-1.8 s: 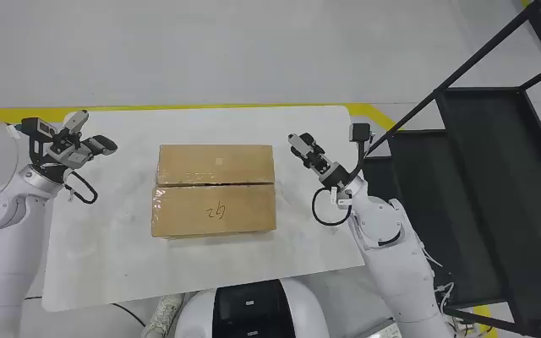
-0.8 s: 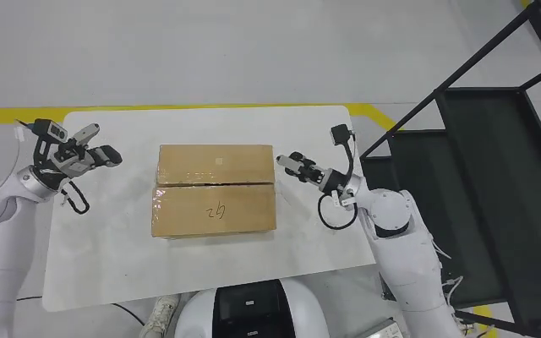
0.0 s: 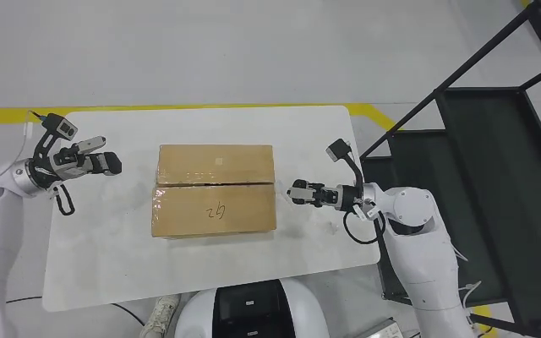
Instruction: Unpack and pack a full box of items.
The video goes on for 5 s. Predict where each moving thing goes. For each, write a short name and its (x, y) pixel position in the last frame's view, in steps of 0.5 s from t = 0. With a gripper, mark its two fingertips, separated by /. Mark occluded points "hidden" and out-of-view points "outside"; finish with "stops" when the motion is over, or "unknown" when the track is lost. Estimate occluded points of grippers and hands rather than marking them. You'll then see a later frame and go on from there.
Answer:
brown cardboard box: (215, 191) (215, 191) (215, 191) (215, 192) (215, 199) (215, 208) stops
robot's left gripper: (124, 161)/(101, 139) (132, 161)/(112, 140) (132, 160)/(107, 138) (132, 161)/(107, 138) (135, 162)/(110, 139) (138, 163)/(114, 140) (141, 165)/(119, 142) (142, 171)/(115, 145) (154, 192)/(127, 165) (160, 194)/(142, 166) (167, 174)/(145, 145)
robot's right gripper: (290, 193)/(291, 191) (279, 187)/(284, 192) (268, 194)/(275, 197) (269, 199)/(272, 197) (268, 245)/(271, 235) (250, 272)/(264, 252) (245, 288)/(263, 262) (242, 285)/(259, 259) (273, 277)/(261, 258) (288, 270)/(265, 254) (293, 260)/(267, 248)

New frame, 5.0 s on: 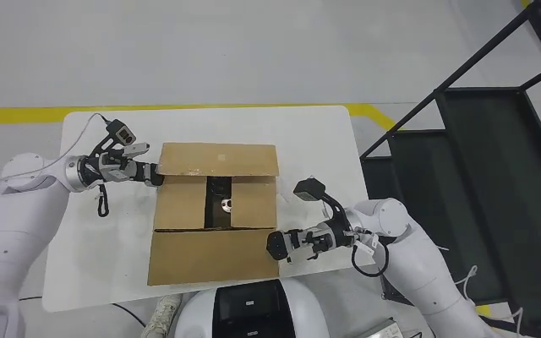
brown cardboard box: (216, 207) (216, 204) (217, 199) (217, 197) (217, 199) (218, 202) (221, 199) stops
robot's left gripper: (167, 174)/(145, 145) (172, 148)/(145, 115) (182, 125)/(160, 83) (183, 126)/(162, 84) (190, 114)/(175, 72) (177, 134)/(183, 98) (164, 113)/(152, 73) (148, 131)/(123, 94) (146, 139)/(119, 103) (153, 143)/(128, 107) (147, 148)/(127, 120)
robot's right gripper: (293, 260)/(267, 248) (297, 253)/(273, 242) (300, 248)/(276, 238) (300, 246)/(276, 237) (300, 246)/(276, 237) (300, 246)/(276, 237) (300, 246)/(276, 237) (239, 227)/(246, 218) (204, 214)/(227, 210) (202, 214)/(225, 211) (178, 216)/(209, 219)

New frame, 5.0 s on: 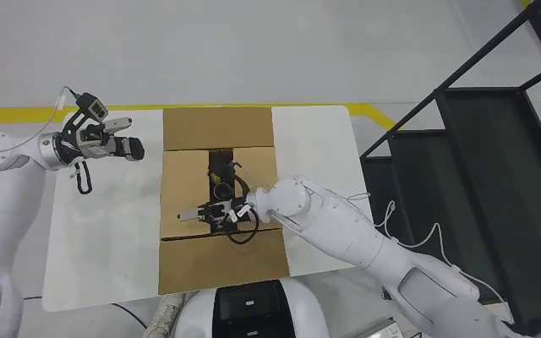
robot's left gripper: (147, 148)/(127, 120) (133, 131)/(85, 99) (138, 151)/(98, 109) (146, 176)/(136, 135) (146, 171)/(134, 129) (172, 151)/(161, 118) (222, 163)/(235, 152) (224, 163)/(240, 155) (235, 168)/(255, 161) (259, 154)/(263, 147) (282, 158)/(285, 149)
robot's right gripper: (178, 216)/(209, 219) (130, 244)/(161, 229) (103, 247)/(142, 232) (132, 222)/(163, 209) (183, 226)/(203, 210) (218, 207)/(232, 200) (250, 203)/(257, 200) (242, 206)/(251, 205) (242, 206)/(251, 208) (233, 224)/(245, 218) (259, 202)/(276, 211)

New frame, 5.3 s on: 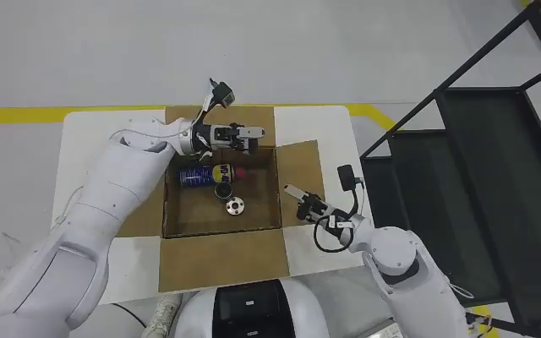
hollow metal cylinder: (223, 190) (223, 190) (223, 190) (223, 190) hidden hidden hidden hidden hidden hidden (243, 177)
blue WD-40 spray can: (211, 175) (211, 175) (211, 175) (211, 175) (211, 175) (211, 175) (211, 175) (211, 175) (211, 175) (211, 177) (212, 190)
robot's left gripper: (262, 143)/(261, 132) (193, 130)/(179, 121) (133, 123)/(103, 111) (114, 134)/(73, 119) stops
robot's right gripper: (285, 186)/(300, 209) (273, 182)/(292, 209) (256, 180)/(284, 196) (200, 193)/(247, 196) (194, 193)/(240, 198) (179, 189)/(227, 191) (194, 189)/(242, 194) (200, 191)/(244, 194) (210, 193)/(226, 194) (201, 190)/(219, 191) (225, 177)/(243, 179)

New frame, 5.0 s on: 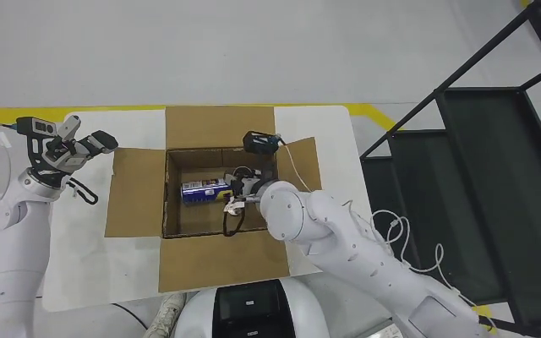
hollow metal cylinder: (243, 177) (262, 169) (281, 161) (301, 153) (353, 157) (352, 166) (345, 170) stops
robot's right gripper: (227, 178)/(246, 179) (242, 178)/(259, 180) (242, 178)/(260, 180) (298, 153)/(314, 157) (350, 155)/(361, 165) (347, 161)/(358, 172) (340, 164)/(350, 175) (337, 161)/(349, 176) (348, 131)/(373, 167) (302, 129)/(341, 151) (220, 180)/(269, 188)

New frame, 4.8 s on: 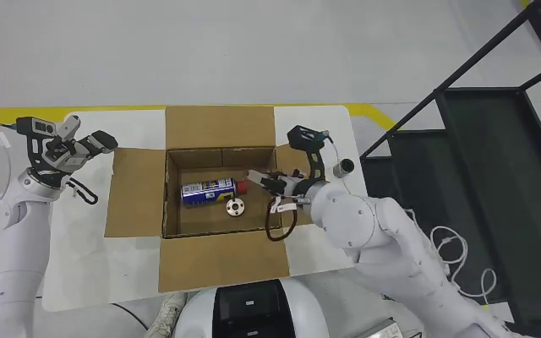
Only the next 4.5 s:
robot's right gripper: (246, 173)/(294, 180) (206, 181)/(256, 190) (198, 181)/(247, 195) (189, 172)/(234, 194) (176, 177)/(218, 204) (179, 176)/(213, 213) (187, 170)/(213, 211) (188, 171)/(211, 214) (191, 172)/(212, 215) (198, 166)/(213, 210)

